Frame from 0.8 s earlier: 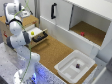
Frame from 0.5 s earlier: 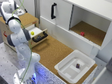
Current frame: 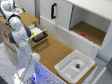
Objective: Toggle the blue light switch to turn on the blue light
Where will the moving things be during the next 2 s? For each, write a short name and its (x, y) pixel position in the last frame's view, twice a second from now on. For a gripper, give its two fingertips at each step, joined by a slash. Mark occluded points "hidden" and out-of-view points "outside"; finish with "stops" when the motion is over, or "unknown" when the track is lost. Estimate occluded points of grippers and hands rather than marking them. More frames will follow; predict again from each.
gripper: (14, 16)/(8, 18) (13, 17)/(10, 18) (12, 19)/(12, 19) (13, 20)/(13, 20) (12, 17)/(12, 17)

